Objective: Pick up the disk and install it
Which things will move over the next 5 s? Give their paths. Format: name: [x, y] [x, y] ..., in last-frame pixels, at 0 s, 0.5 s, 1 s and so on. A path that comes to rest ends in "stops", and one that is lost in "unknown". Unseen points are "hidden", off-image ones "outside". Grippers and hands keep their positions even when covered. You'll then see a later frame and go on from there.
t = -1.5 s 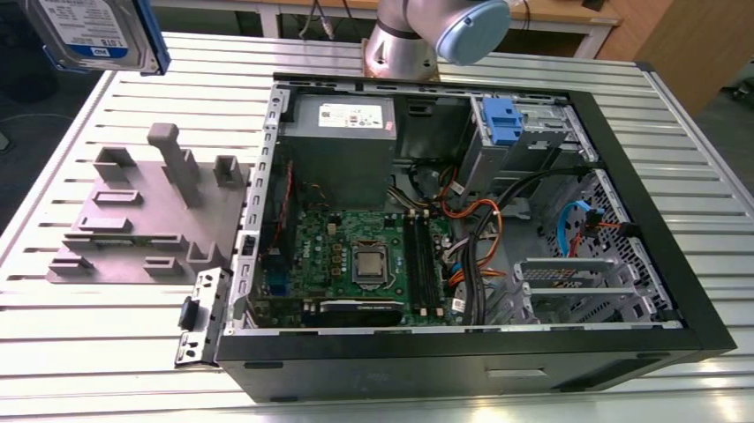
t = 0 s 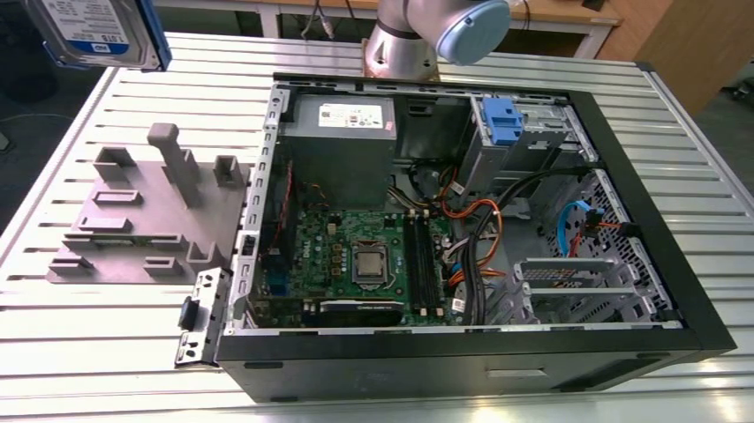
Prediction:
hard disk in blue caddy: [97, 26] [100, 26] [104, 26] [106, 26] [107, 26] [108, 26] [110, 26] stops

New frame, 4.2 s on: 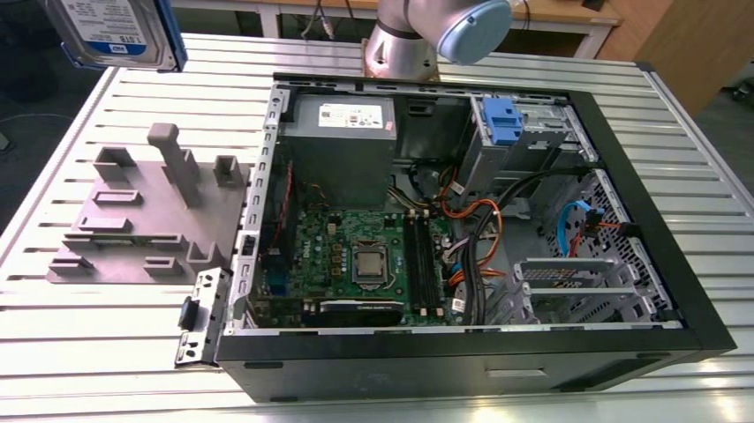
hard disk in blue caddy: [114, 26] [115, 27] [115, 27] [115, 28] [116, 28] [118, 28] [123, 28] [126, 28] [128, 28] stops

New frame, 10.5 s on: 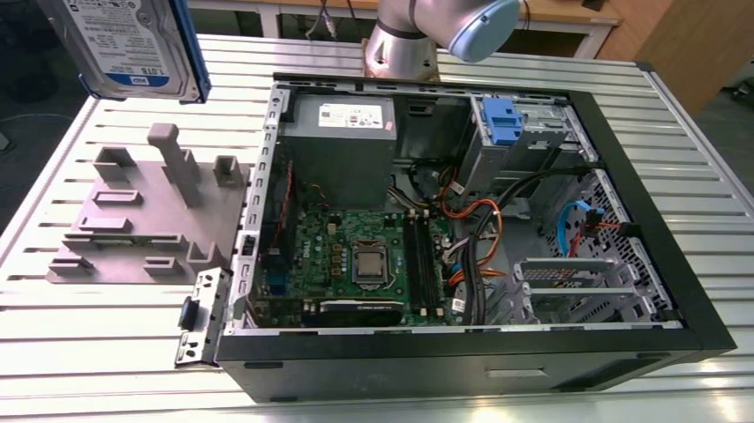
hard disk in blue caddy: [127, 38] [127, 38] [129, 38] [135, 38] [140, 39] [144, 39] [148, 39] [151, 39] stops

